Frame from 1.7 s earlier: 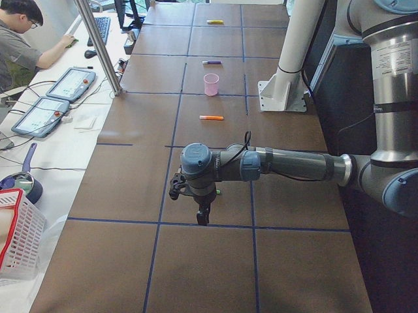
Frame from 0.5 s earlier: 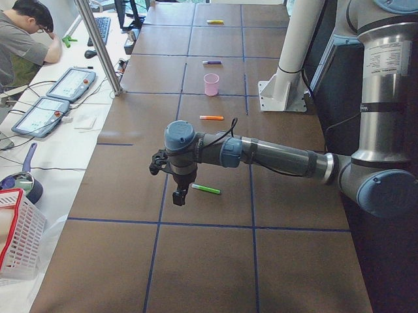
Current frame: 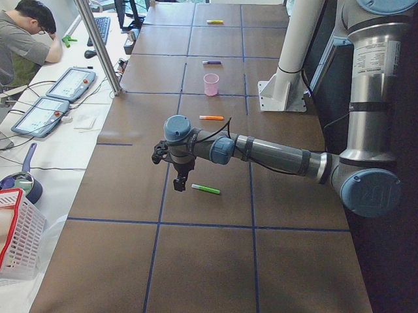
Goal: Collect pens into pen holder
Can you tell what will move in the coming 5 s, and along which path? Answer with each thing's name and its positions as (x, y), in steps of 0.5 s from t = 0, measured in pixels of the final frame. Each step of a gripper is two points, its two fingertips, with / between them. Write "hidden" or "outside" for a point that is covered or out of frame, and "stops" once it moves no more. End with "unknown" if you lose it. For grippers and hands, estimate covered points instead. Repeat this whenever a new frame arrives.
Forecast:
green pen: (206, 189) (206, 189) (206, 189) (206, 189) (206, 189) (206, 189) (205, 188) (204, 187) (199, 169) (192, 141) (188, 114)
robot's left gripper: (183, 190)/(191, 171) (185, 191)/(192, 173) (191, 190)/(197, 174) (195, 193)/(201, 176) (197, 195)/(203, 180) (199, 195)/(204, 181) (201, 192)/(203, 185) (200, 189)/(201, 186) (193, 179)/(194, 176) (185, 146)/(186, 143) (183, 116)/(184, 113)

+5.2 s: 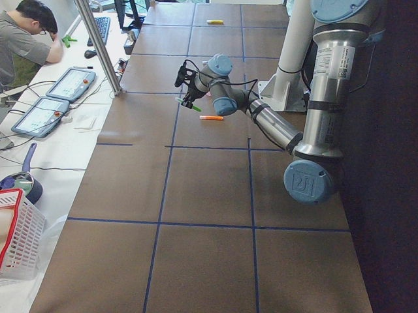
green pen: (188, 104) (193, 92) (197, 80) (201, 75) (204, 70) (207, 79) (209, 83) stops
robot's left gripper: (183, 107)/(184, 104) (185, 92)/(185, 89) (195, 77)/(195, 75) (201, 72)/(201, 70) (202, 71)/(202, 69) (202, 73)/(202, 68) (205, 71)/(206, 59) (211, 68)/(213, 56) (213, 85)/(214, 73) (213, 93)/(215, 82) (213, 94)/(215, 82)
robot's right gripper: outside outside outside outside outside outside outside outside outside (215, 7)/(214, 2) (212, 16)/(211, 10)

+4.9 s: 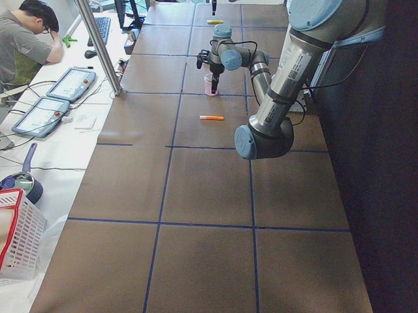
yellow pen: (215, 22) (215, 22) (215, 22) (215, 22) (215, 22) (213, 21) (210, 19) (206, 18) (202, 19) (197, 23) (192, 27)
robot's right gripper: (213, 14)/(212, 8) (211, 19)/(210, 14) (211, 22)/(210, 17) (212, 22)/(211, 18) (212, 22)/(212, 19) (212, 22)/(212, 19) (212, 22)/(212, 21) (205, 20)/(205, 19) (199, 16)/(198, 15) (191, 18)/(191, 17) (188, 28)/(188, 27)

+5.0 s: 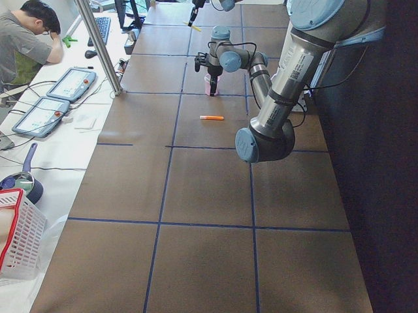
robot's left gripper: (212, 96)/(212, 85) (212, 96)/(212, 85) (212, 97)/(212, 85) (212, 97)/(212, 85) (212, 97)/(212, 85) (212, 97)/(212, 85) (212, 97)/(212, 86) (210, 103)/(210, 92) (206, 114)/(206, 103) (205, 120)/(205, 109) (205, 121)/(205, 111)
robot's right gripper: (188, 28)/(188, 28) (191, 49)/(191, 48) (197, 60)/(197, 60) (204, 66)/(203, 65) (205, 68)/(205, 67) (204, 69)/(204, 64) (201, 64)/(202, 59) (202, 54)/(204, 48) (200, 46)/(202, 40) stops

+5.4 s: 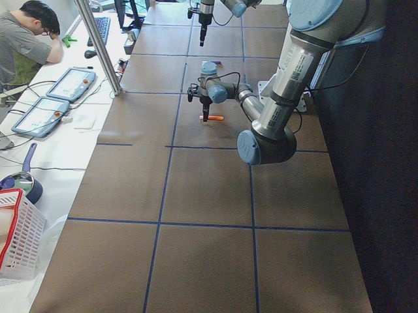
orange pen: (212, 117) (212, 117) (212, 117) (212, 117) (212, 117) (212, 117) (212, 117) (212, 112) (210, 95) (208, 79) (207, 68)
robot's left gripper: (205, 121)/(206, 111) (206, 121)/(206, 112) (206, 122)/(207, 112) (207, 121)/(207, 113) (207, 120)/(207, 116) (207, 120)/(208, 116) (208, 120)/(208, 118) (208, 117)/(208, 115) (203, 103)/(203, 101) (200, 77)/(200, 75) (202, 67)/(203, 64)

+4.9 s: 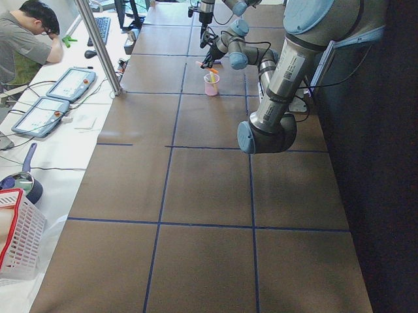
orange pen: (207, 67) (207, 70) (206, 73) (207, 76) (210, 82) stops
robot's left gripper: (202, 68)/(202, 66) (201, 67)/(202, 65) (201, 73)/(202, 71) (203, 73)/(204, 69) (203, 70)/(208, 61) (210, 69)/(216, 59) (209, 84)/(214, 74) (211, 89)/(216, 78) stops
robot's right gripper: (201, 44)/(202, 38) (201, 44)/(202, 38) (201, 44)/(202, 38) (201, 44)/(202, 38) (201, 44)/(202, 38) (201, 45)/(202, 38) (202, 48)/(203, 42) (202, 51)/(203, 44) (201, 57)/(202, 50) (202, 63)/(203, 55) (205, 63)/(206, 55)

